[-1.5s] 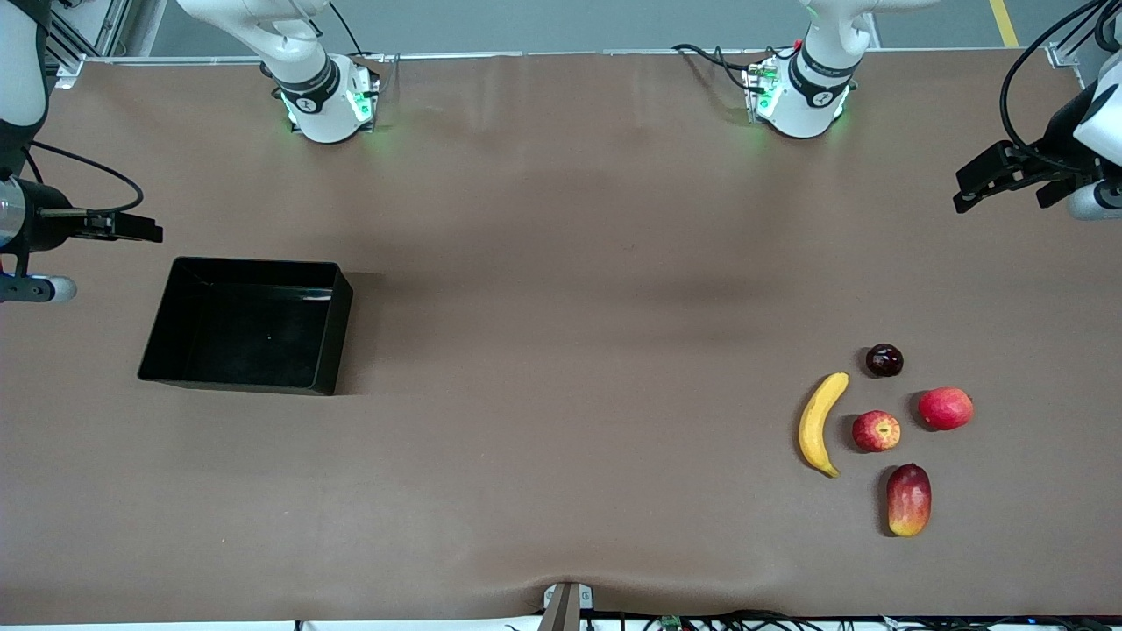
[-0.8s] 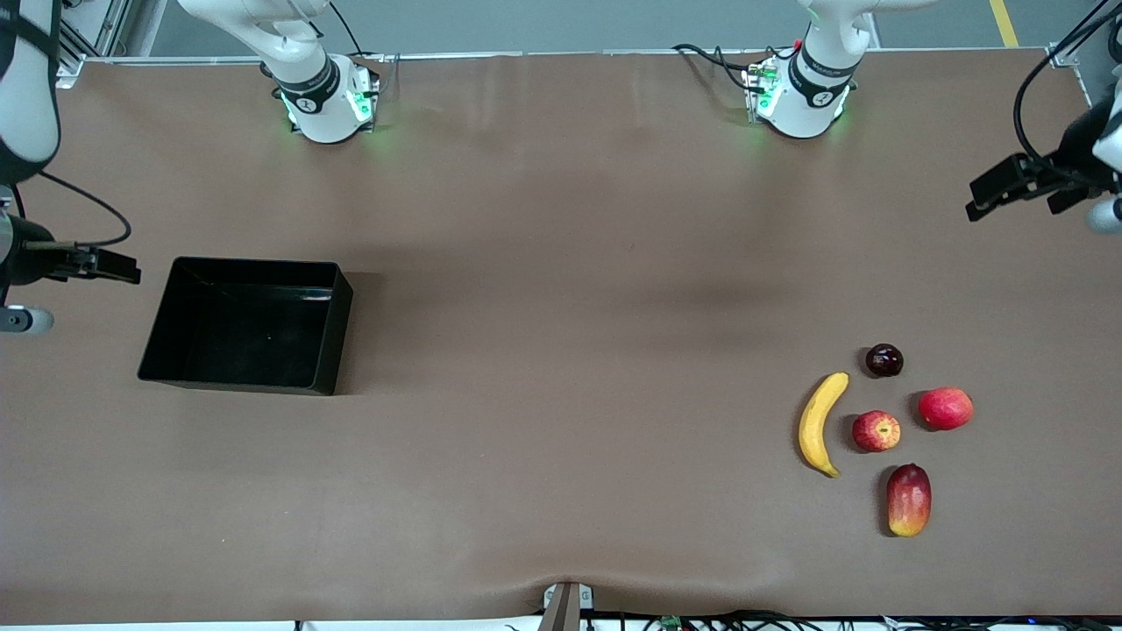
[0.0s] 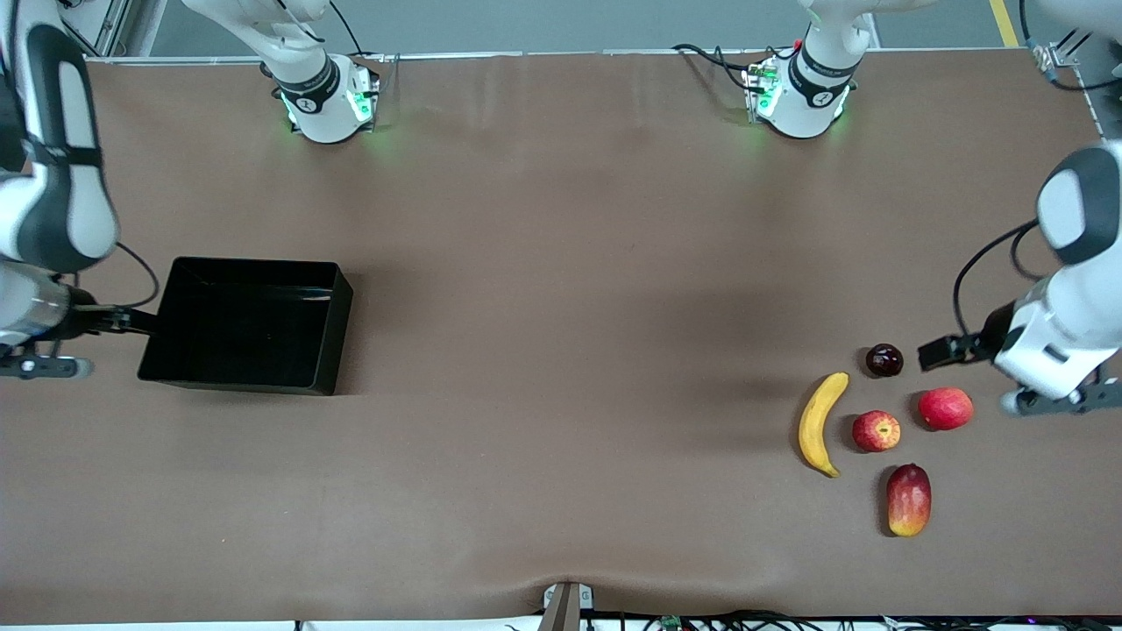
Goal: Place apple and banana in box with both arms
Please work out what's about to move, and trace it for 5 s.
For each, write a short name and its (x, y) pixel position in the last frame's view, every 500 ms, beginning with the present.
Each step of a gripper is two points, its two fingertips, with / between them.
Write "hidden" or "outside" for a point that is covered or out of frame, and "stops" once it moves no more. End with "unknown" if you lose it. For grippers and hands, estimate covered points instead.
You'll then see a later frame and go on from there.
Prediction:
black box: (247, 326) (247, 326) (247, 326) (247, 325) (250, 312) (289, 310) (385, 307) (479, 308) (572, 309) (622, 310) (622, 310)
red-yellow apple: (877, 431) (877, 431) (877, 431) (877, 431) (877, 431) (877, 431) (877, 431) (881, 431) (889, 431) (852, 415) (764, 380)
robot's left gripper: (923, 367)/(986, 360) (897, 413)/(954, 406) (891, 446)/(943, 440) (878, 458)/(928, 454) (878, 457)/(928, 454) (872, 437)/(923, 440) (854, 425)/(904, 431) (856, 422)/(894, 427) (863, 425)/(897, 430) (872, 410)/(910, 414) (773, 377)/(811, 377)
robot's right gripper: (100, 329)/(156, 331) (122, 332)/(174, 329) (122, 327)/(173, 323) (147, 326)/(174, 324) (162, 323)/(166, 322) (196, 312)/(199, 312) (284, 309)/(287, 309) (424, 285)/(428, 285) (516, 286)/(519, 286) (520, 312)/(548, 316) (387, 332)/(437, 338)

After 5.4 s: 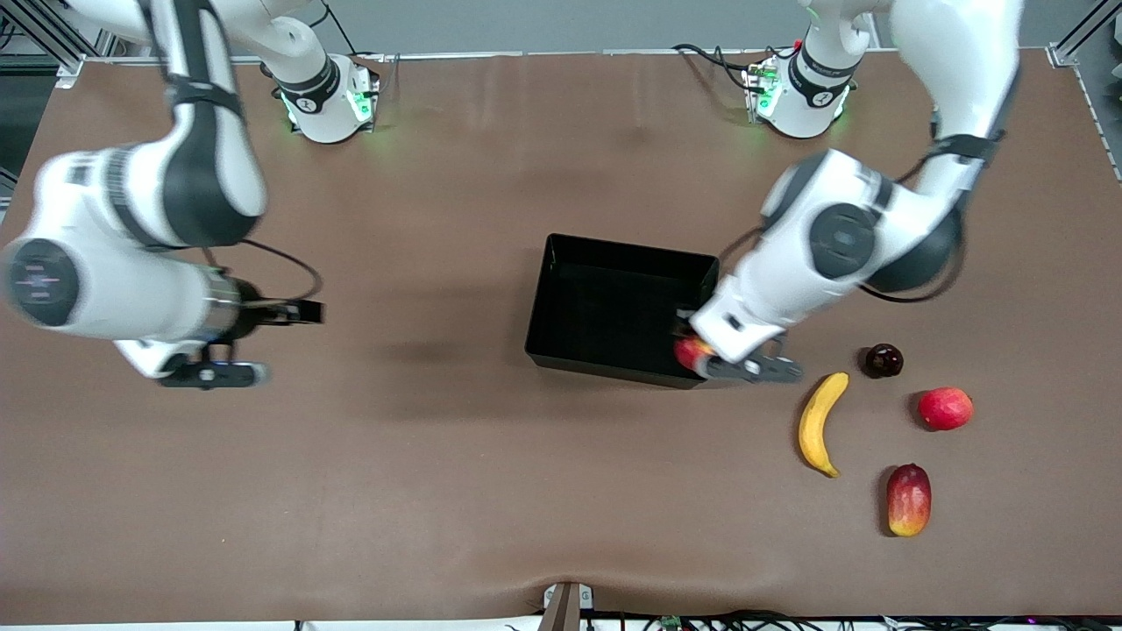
red-yellow apple: (696, 352) hidden hidden hidden (657, 305) stops
yellow banana: (819, 422) (819, 422) (819, 422) (819, 422) (819, 422) (819, 422) (819, 422) (819, 422) (819, 422) (813, 420) (781, 408)
robot's left gripper: (681, 335)/(719, 339) (626, 305)/(661, 310) (631, 298)/(664, 304) (640, 296)/(671, 301) (634, 297)/(676, 303) (663, 318)/(719, 320) (790, 378)/(847, 384) (813, 409)/(864, 426) (792, 407)/(835, 424) (804, 409)/(822, 416) (789, 401)/(808, 408)
robot's right gripper: (264, 317)/(320, 317) (126, 288)/(186, 282) (85, 235)/(144, 230) (56, 246)/(120, 240) (4, 228)/(64, 220) (21, 204)/(89, 193) outside/(74, 192) stops

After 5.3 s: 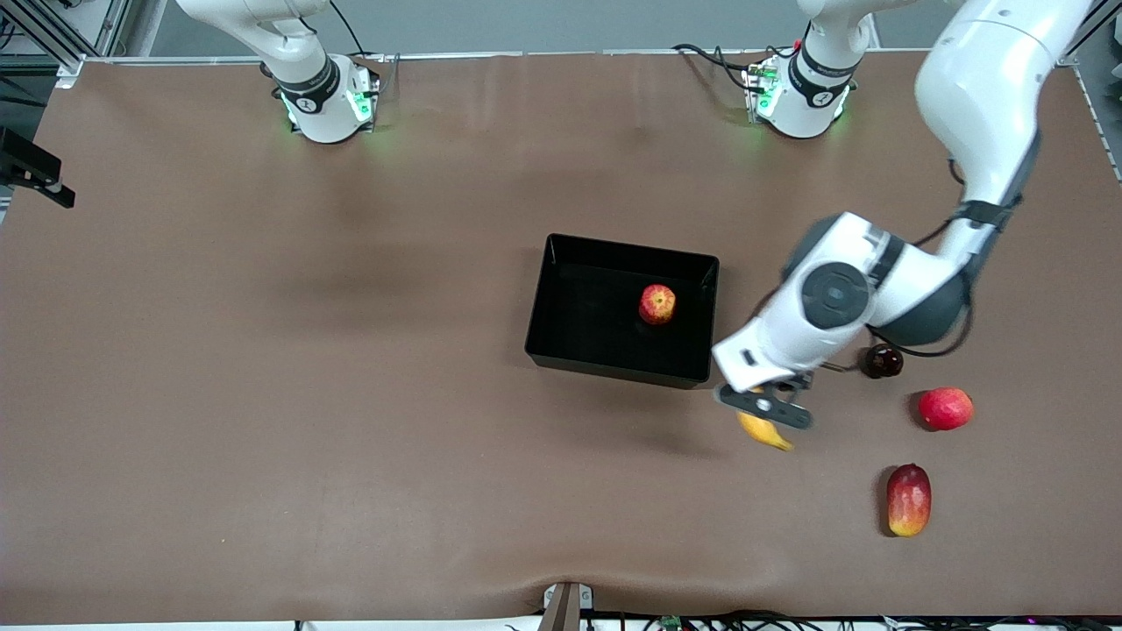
yellow banana: (761, 400) (690, 364) (620, 329) (602, 323) stops
robot's left gripper: (738, 377)/(758, 384) (644, 335)/(664, 339) (587, 300)/(606, 304) (578, 311)/(596, 315) (573, 307)/(590, 311) (581, 323)/(598, 326) (574, 341)/(615, 348) (683, 365)/(745, 368) (821, 357)/(889, 349) (920, 314)/(996, 311) (930, 277)/(1009, 272)

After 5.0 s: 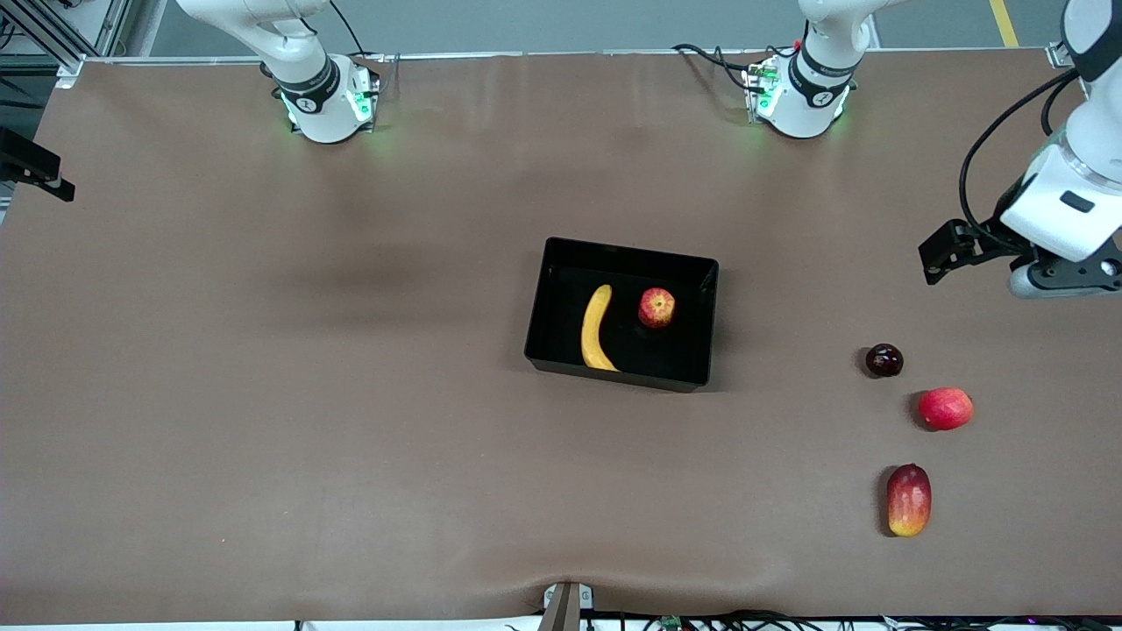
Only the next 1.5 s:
robot's left gripper: (930, 279)/(1009, 274) (915, 257)/(990, 252) (923, 218)/(999, 215) unknown

